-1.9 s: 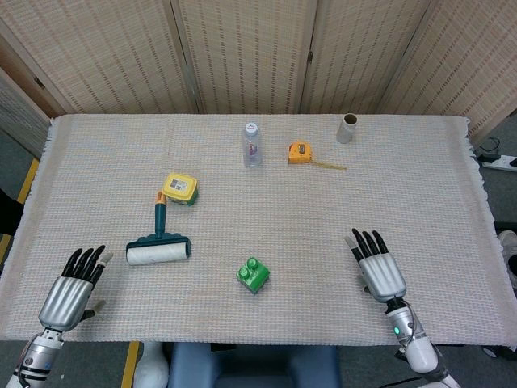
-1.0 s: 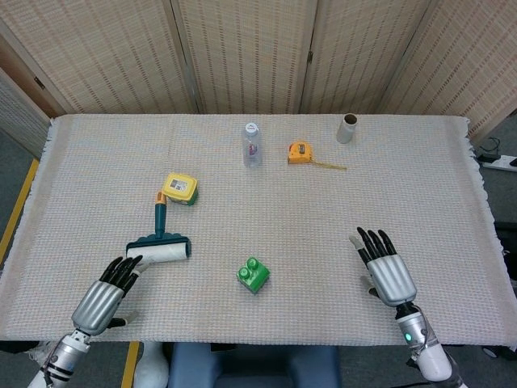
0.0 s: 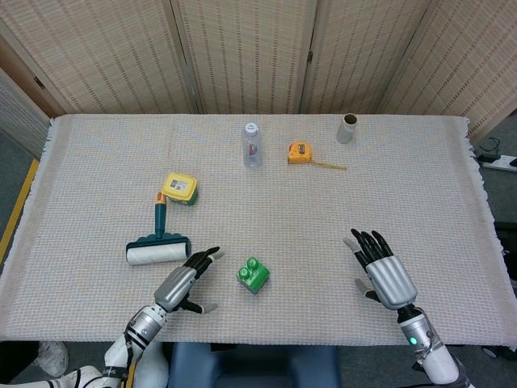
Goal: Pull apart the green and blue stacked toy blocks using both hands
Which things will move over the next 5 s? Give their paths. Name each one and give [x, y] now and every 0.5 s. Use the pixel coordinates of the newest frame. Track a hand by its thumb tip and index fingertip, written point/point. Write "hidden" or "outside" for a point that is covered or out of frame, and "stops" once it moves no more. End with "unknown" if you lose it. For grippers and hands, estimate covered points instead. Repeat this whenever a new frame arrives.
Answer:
left robot hand: [217, 306]/[224, 252] [229, 300]/[232, 247] [237, 296]/[238, 244] [246, 297]/[246, 245] [253, 296]/[252, 244] [259, 293]/[257, 241] [261, 289]/[259, 238] [257, 289]/[256, 238] [252, 287]/[252, 237] stops
right robot hand: [356, 280]/[344, 238] [359, 276]/[347, 235] [363, 273]/[352, 231] [363, 273]/[353, 232] [362, 274]/[352, 232] [363, 274]/[353, 231] [363, 274]/[353, 232] [361, 276]/[350, 234] stops

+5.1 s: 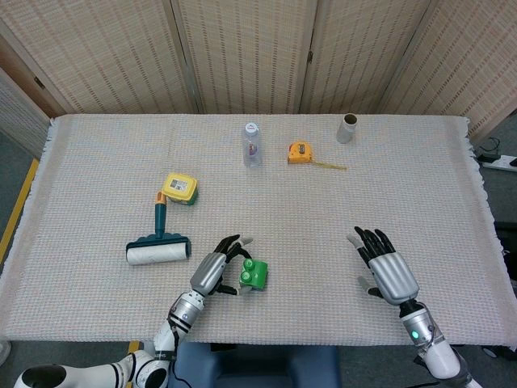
green toy block: [254, 274] [251, 269] [246, 271] [240, 258] [239, 249] [239, 246] [238, 246] [238, 249] [238, 249] [240, 245] [233, 238]
blue toy block: [254, 277] [254, 272] [248, 273] [245, 261] [245, 252] [245, 250] [244, 252] [243, 253] [244, 250] [247, 248] [256, 249]
left robot hand: [251, 287]/[253, 239] [250, 284]/[250, 254] [243, 286]/[244, 256] [238, 274]/[237, 243] [238, 264]/[235, 234] [238, 261]/[235, 230] [238, 260]/[233, 230] [238, 264]/[235, 234] [240, 264]/[236, 234] [240, 261]/[237, 230] [233, 254]/[230, 223]
right robot hand: [359, 277]/[347, 235] [359, 277]/[347, 235] [351, 277]/[341, 235] [316, 272]/[310, 229] [281, 266]/[278, 224] [257, 266]/[255, 227] [254, 267]/[253, 235] [253, 266]/[251, 235] [254, 263]/[251, 234] [257, 262]/[254, 233] [265, 261]/[259, 234]

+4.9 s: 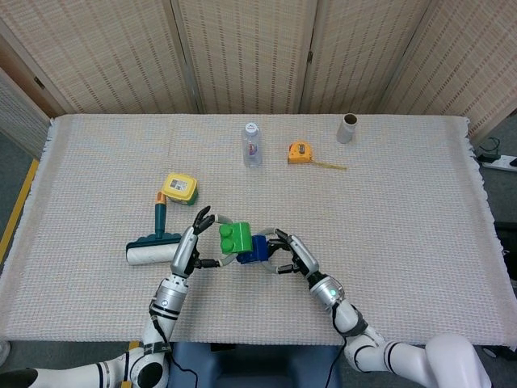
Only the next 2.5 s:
green toy block: [236, 238] [220, 242] [214, 254] [221, 259] stops
blue toy block: [253, 249] [267, 250] [296, 242] [295, 247] [279, 248] [284, 245]
left robot hand: [236, 254]/[233, 222] [221, 256]/[217, 228] [216, 268]/[212, 241] [221, 273]/[218, 246] [222, 271]/[222, 231] [212, 272]/[216, 229]
right robot hand: [263, 260]/[257, 234] [276, 262]/[267, 233] [306, 254]/[296, 227] [304, 258]/[296, 231] [305, 263]/[296, 221] [313, 258]/[302, 215]

